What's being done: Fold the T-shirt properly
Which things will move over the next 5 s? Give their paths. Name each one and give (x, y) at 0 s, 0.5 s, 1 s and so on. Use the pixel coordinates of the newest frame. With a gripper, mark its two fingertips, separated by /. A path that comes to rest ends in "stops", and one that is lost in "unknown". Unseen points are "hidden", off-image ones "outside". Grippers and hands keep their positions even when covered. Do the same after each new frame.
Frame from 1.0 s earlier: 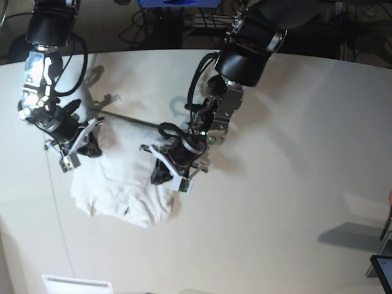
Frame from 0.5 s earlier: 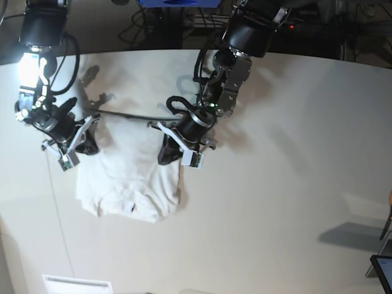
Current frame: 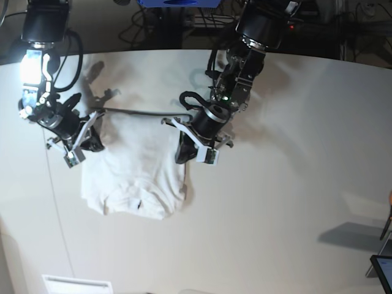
white T-shirt: (136, 162) (140, 162) (152, 164) (156, 162) stops
robot's left gripper: (177, 157)/(177, 157) (191, 163)/(191, 163) (195, 154)/(195, 154) (193, 139)/(193, 139) (185, 130)/(185, 130) (203, 149)/(203, 149) (217, 114)/(217, 114) (212, 46)/(212, 46) (224, 14)/(224, 14) (214, 19)/(214, 19) (220, 22)/(220, 22)
robot's right gripper: (105, 147)/(104, 147) (113, 144)/(113, 144) (130, 142)/(130, 142) (129, 145)/(128, 145) (127, 148)/(127, 148) (124, 157)/(124, 157) (88, 116)/(88, 117) (75, 56)/(74, 56) (112, 11)/(112, 11) (121, 24)/(120, 24) (118, 23)/(117, 23)

